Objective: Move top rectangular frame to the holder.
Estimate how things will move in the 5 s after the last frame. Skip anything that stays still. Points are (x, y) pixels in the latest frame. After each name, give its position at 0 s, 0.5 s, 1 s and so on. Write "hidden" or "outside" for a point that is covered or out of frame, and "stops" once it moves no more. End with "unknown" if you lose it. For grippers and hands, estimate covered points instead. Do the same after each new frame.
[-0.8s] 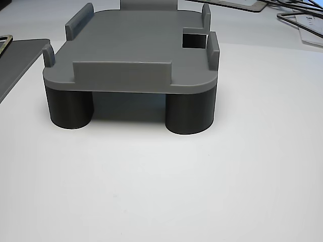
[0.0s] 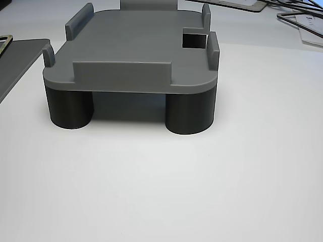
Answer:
black rectangular frame with beige tape: (4, 43) (4, 43) (4, 43) (4, 43) (4, 43) (5, 40) (6, 34) hidden hidden hidden hidden

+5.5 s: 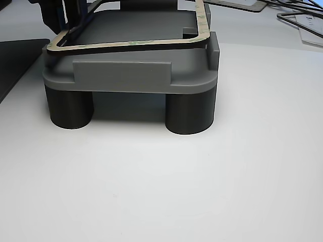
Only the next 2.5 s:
black rectangular frame with beige tape: (137, 19) (136, 23) (137, 28) (138, 34) (139, 37) (139, 37)

